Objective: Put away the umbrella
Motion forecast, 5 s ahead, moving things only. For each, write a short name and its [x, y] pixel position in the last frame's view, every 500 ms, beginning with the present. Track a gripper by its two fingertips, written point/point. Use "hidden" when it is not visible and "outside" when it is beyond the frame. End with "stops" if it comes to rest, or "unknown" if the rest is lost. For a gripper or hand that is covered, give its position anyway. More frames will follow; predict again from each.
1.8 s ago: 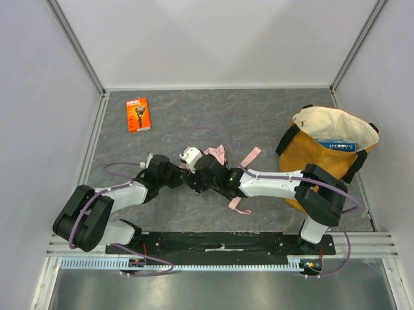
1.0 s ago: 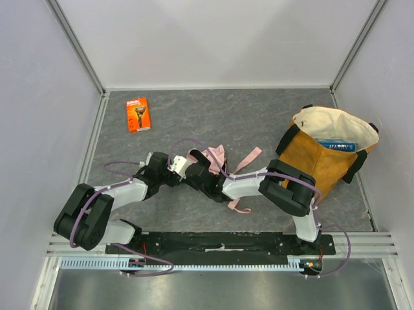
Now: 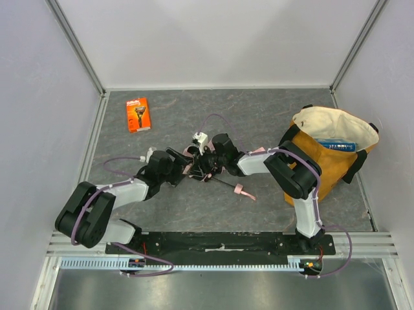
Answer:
robot's left gripper: [184, 175]/[192, 160] [185, 171]/[190, 158] [185, 167]/[187, 162] [187, 173]/[190, 167] stops
robot's right gripper: [191, 174]/[193, 170] [192, 173]/[194, 169] [192, 172]/[194, 169] [197, 175]/[210, 171] [199, 176]/[212, 175] [188, 177]/[199, 177] [199, 190]/[199, 190] [191, 210]/[191, 210] [189, 186]/[204, 184] [195, 171]/[204, 174] [193, 188]/[193, 188]

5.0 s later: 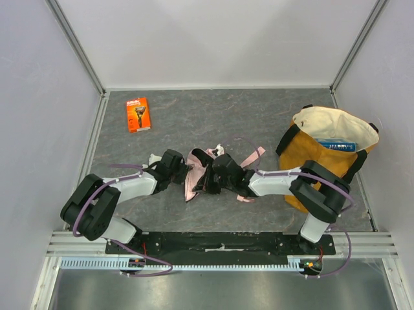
robot's right gripper: [194, 190]/[194, 190] [196, 199]/[200, 198] [203, 163]/[207, 160] [198, 172]/[201, 169] [194, 171]/[201, 165] [191, 175]/[198, 168] [193, 181]/[202, 170] [192, 182]/[201, 170] [193, 180]/[199, 171] [192, 175]/[194, 173] [191, 176]/[193, 173]

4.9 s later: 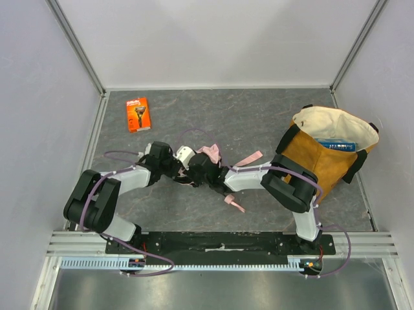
robot's left gripper: [183, 171]/[187, 164] [174, 178]/[184, 167] [180, 176]/[189, 166] [187, 175]/[195, 164] [189, 172]/[197, 157] [188, 173]/[194, 162] [189, 171]/[192, 165] [189, 174]/[192, 167] [190, 175]/[193, 168] [190, 174]/[192, 167] [187, 173]/[189, 166]
robot's right gripper: [192, 176]/[194, 173] [190, 175]/[192, 172] [194, 179]/[196, 177] [196, 177]/[197, 177] [197, 175]/[199, 174] [197, 175]/[199, 175] [196, 177]/[199, 176] [196, 178]/[205, 170] [192, 186]/[202, 174] [196, 176]/[200, 172] [195, 175]/[196, 173]

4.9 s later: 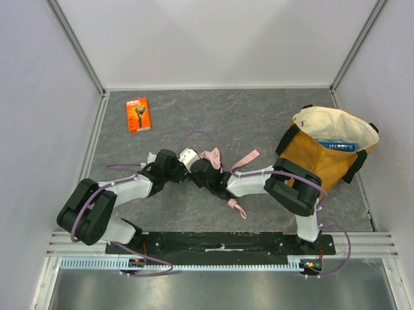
robot's left gripper: [188, 173]/[190, 166] [174, 181]/[179, 166] [173, 182]/[180, 168] [178, 182]/[186, 169] [181, 179]/[186, 167] [182, 180]/[187, 167] [185, 175]/[188, 167] [184, 179]/[188, 167] [186, 179]/[189, 169] stops
robot's right gripper: [195, 175]/[197, 174] [190, 176]/[192, 173] [189, 176]/[191, 174] [193, 176]/[193, 176] [194, 179]/[195, 179] [193, 179]/[194, 180] [194, 177]/[194, 178] [192, 180]/[193, 180] [190, 180]/[191, 182] [190, 179]/[191, 180] [191, 184]/[197, 179]

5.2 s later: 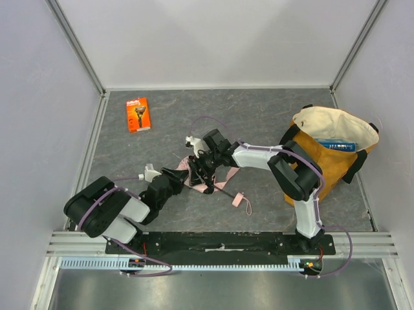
pink and black folding umbrella: [208, 179] [209, 180] [210, 181] [207, 181] [204, 175] [204, 174] [204, 175] [204, 178] [203, 181] [203, 184] [202, 187]
robot's left gripper: [187, 177]/[190, 171] [190, 178]/[192, 173] [188, 181]/[188, 181] [187, 179]/[187, 179] [184, 181]/[189, 168] [171, 180]/[178, 165] [180, 180]/[186, 166] [184, 177]/[190, 163] [186, 175]/[190, 165] [187, 174]/[189, 170] [186, 178]/[188, 173]
robot's right gripper: [191, 186]/[197, 178] [196, 189]/[202, 173] [194, 191]/[202, 173] [195, 186]/[198, 180] [194, 177]/[196, 175] [193, 178]/[195, 177] [191, 180]/[193, 178] [191, 179]/[192, 179] [191, 181]/[192, 181] [191, 185]/[194, 184] [194, 180]/[204, 170]

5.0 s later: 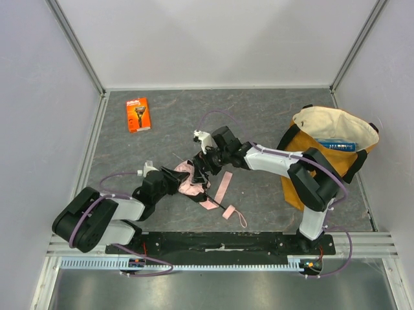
robot's left gripper: [186, 178]/[188, 174] [186, 181]/[188, 176] [186, 180]/[187, 174] [185, 179]/[187, 173] [186, 180]/[188, 174] [184, 181]/[190, 167] [182, 182]/[190, 169] [190, 182]/[198, 170] [193, 177]/[197, 171] [193, 174]/[196, 170] [192, 164]/[194, 161]
robot's right gripper: [193, 182]/[204, 171] [187, 198]/[195, 180] [183, 189]/[194, 175] [185, 187]/[196, 174] [189, 183]/[194, 176] [194, 181]/[199, 173] [195, 183]/[200, 177] [192, 186]/[197, 183] [190, 186]/[193, 185] [190, 187]/[195, 184] [212, 169]/[225, 167]

